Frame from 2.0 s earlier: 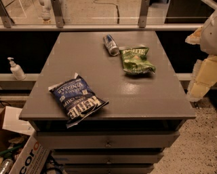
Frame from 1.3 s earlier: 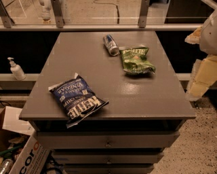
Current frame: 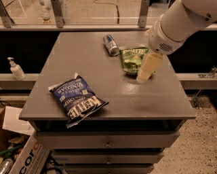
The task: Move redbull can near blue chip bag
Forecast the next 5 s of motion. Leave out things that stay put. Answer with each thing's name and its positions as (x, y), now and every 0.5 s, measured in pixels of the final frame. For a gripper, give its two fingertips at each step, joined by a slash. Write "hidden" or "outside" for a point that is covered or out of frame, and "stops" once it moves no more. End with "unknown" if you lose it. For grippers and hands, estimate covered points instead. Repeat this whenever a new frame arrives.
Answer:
Red Bull can: (111, 45) (111, 45) (111, 45) (111, 45) (111, 45) (111, 45) (111, 45) (110, 45) (107, 46) (109, 41) (107, 37)
robot gripper: (140, 81)/(146, 33) (133, 75)/(141, 35) (125, 69)/(137, 37) (118, 64)/(131, 39) (110, 63)/(121, 41) (105, 60)/(117, 41) (100, 58)/(112, 41) (102, 57)/(112, 43) (104, 55)/(112, 47) (109, 50)/(115, 41) (110, 47)/(115, 37)

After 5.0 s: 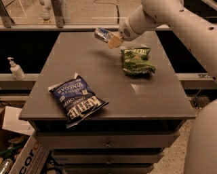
Red Bull can: (107, 37) (107, 46) (107, 51) (104, 56) (99, 67) (95, 75) (93, 79) (92, 80) (91, 83) (90, 84) (94, 84)
blue chip bag: (77, 99) (77, 99) (77, 99) (77, 99) (77, 99) (76, 99) (75, 100) (74, 101) (71, 103) (70, 104) (71, 105)
robot gripper: (110, 47)/(115, 37) (112, 56)/(117, 45) (112, 62)/(117, 50) (110, 66)/(114, 54) (104, 76)/(109, 64) (101, 84)/(105, 72) (100, 90)/(103, 77) (99, 91)/(103, 77) (98, 93)/(101, 79) (98, 94)/(101, 78) (99, 97)/(103, 75)

